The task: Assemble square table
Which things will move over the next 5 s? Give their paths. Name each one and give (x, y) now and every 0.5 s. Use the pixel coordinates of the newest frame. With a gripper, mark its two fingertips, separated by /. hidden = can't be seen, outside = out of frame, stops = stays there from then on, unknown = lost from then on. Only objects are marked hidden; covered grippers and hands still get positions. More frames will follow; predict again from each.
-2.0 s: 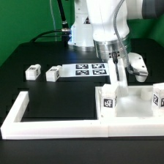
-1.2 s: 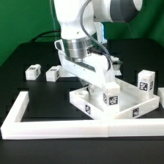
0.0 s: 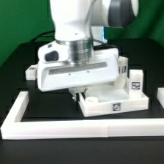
white square tabletop with two attached legs: (110, 93) (116, 94) (106, 94) (109, 95) (118, 97) (129, 101) (132, 101) (133, 101) (132, 101) (132, 100) (131, 100)
gripper: (78, 98)/(80, 98) (86, 101)/(88, 100) (93, 105)/(95, 104) (109, 106)/(110, 105) (126, 112)/(126, 111) (142, 117)/(142, 116) (146, 118)/(145, 116) (147, 117)/(147, 116) (146, 117)/(142, 108) (147, 117)/(141, 105) (146, 116)/(141, 105)

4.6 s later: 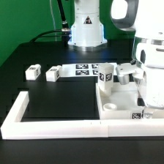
gripper: (147, 117)/(141, 105) (142, 108)/(137, 97) (127, 82)/(129, 74) (101, 74)/(113, 68) (60, 66)/(81, 63) (52, 68)/(77, 66) (36, 70)/(59, 70) (37, 68)/(58, 68) (38, 68)/(58, 68) (39, 70)/(59, 71) (45, 72)/(63, 73)

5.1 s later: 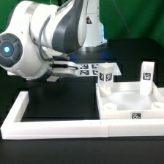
white table leg with tags: (54, 73) (54, 73) (54, 73) (56, 66) (63, 62) (87, 64) (115, 68) (142, 71) (159, 80) (161, 83) (161, 90)
gripper: (44, 72)/(63, 73) (50, 72)/(58, 72) (50, 72)/(58, 72) (53, 57)/(62, 57) (56, 61)/(67, 61) (98, 42)/(111, 42) (107, 50)/(121, 50) (144, 63)/(157, 62) (152, 71)/outside (157, 73)/outside (158, 81)/outside

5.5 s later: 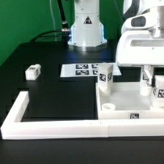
white square tabletop with two attached legs: (131, 100) (130, 100) (130, 100) (130, 100) (130, 100) (130, 100) (130, 100) (129, 100) (130, 101) (132, 104) (134, 106)
white table leg with tags: (159, 93) (158, 93) (158, 93) (157, 93) (157, 93) (157, 93) (157, 93) (157, 94) (157, 95) (160, 97) (163, 99)
gripper: (155, 85)/outside (154, 85)/outside (146, 85)/outside (141, 84)/outside (140, 74)/outside (139, 77)/outside (143, 85)/outside (151, 85)/outside (151, 87)/(163, 91) (162, 89)/outside (156, 86)/outside

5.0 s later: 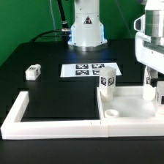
gripper: (156, 86)/outside (149, 89)/outside (153, 92)/outside (161, 92)/outside (161, 92)/outside outside outside (157, 95)/outside (154, 101)/outside (155, 100)/outside (154, 98)/(157, 103)

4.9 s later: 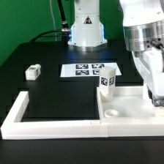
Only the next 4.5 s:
gripper: (154, 98)/(158, 103) (154, 99)/(156, 106) (154, 93)/outside (152, 96)/outside (152, 99)/outside (157, 100)/outside (160, 98)/outside (155, 96)/outside (156, 95)/(163, 101) (159, 94)/(158, 99)

